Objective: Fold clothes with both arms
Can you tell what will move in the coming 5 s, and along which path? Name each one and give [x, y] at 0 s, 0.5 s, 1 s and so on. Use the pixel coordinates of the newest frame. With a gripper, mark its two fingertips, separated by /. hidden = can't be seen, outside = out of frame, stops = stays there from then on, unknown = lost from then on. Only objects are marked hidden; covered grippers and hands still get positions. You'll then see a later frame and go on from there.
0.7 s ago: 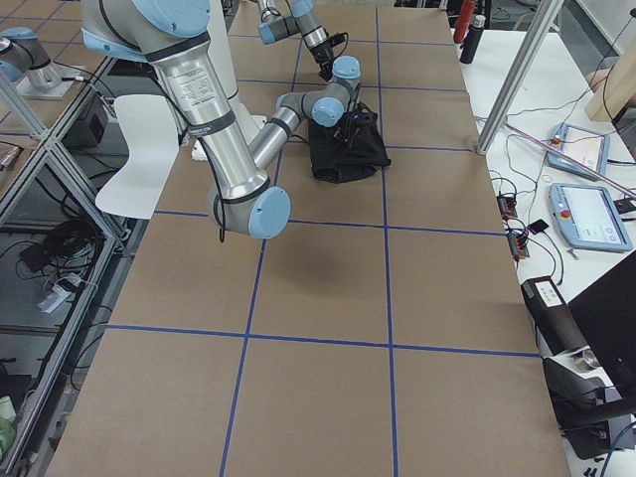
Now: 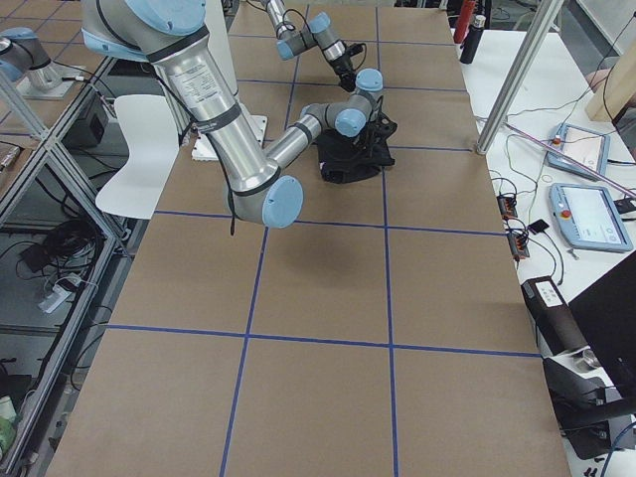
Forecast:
robot's left gripper: [380, 105]/[384, 104] [395, 95]/[407, 93] [393, 85]/[404, 83] [389, 58]/[396, 58] [387, 42]/[393, 43] [387, 41]/[393, 42] [387, 41]/[393, 41] [387, 40]/[393, 41] [384, 36]/[387, 40] [377, 20]/[372, 27] [366, 2]/[358, 10]
robot's right gripper: [382, 154]/[381, 154] [411, 151]/[402, 161] [413, 142]/[400, 158] [376, 134]/[367, 148] [364, 140]/[363, 140] [379, 141]/[379, 141] [402, 149]/[402, 149] [423, 145]/[423, 145] [418, 155]/[418, 155] [391, 184]/[390, 190] [370, 219]/[370, 243]

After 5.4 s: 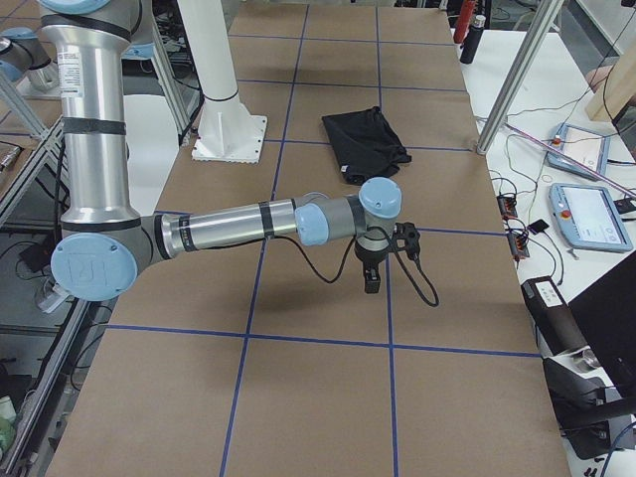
robot's left gripper: outside/[352, 4] outside outside outside stops
robot's right gripper: [364, 257]/[368, 287] [363, 278]/[368, 310] [359, 282]/[363, 315] [361, 279]/[366, 311] [363, 278]/[368, 310] [354, 289]/[357, 322] stops

